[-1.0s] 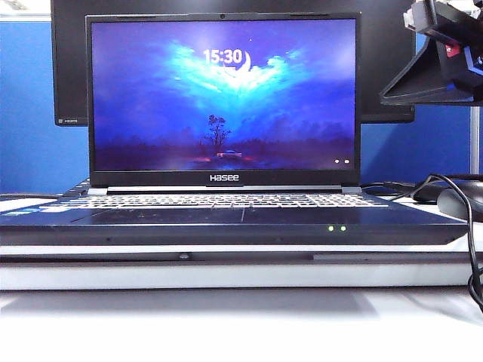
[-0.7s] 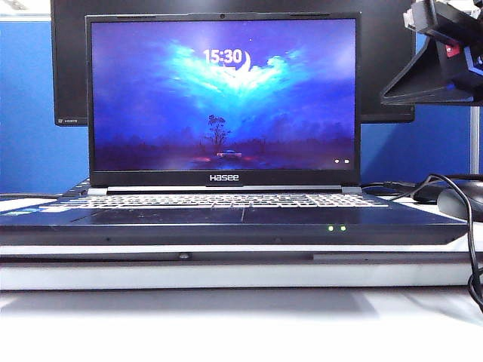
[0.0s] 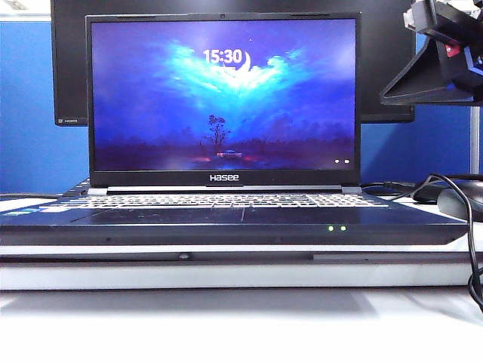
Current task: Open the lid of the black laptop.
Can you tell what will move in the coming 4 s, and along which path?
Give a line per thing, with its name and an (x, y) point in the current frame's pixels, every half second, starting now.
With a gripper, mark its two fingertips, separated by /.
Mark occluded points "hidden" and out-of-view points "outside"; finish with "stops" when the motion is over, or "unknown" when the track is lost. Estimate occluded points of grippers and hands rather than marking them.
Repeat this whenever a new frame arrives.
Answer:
robot's right gripper: (386, 92)/(386, 92) (460, 53)/(461, 53) outside outside outside outside stops

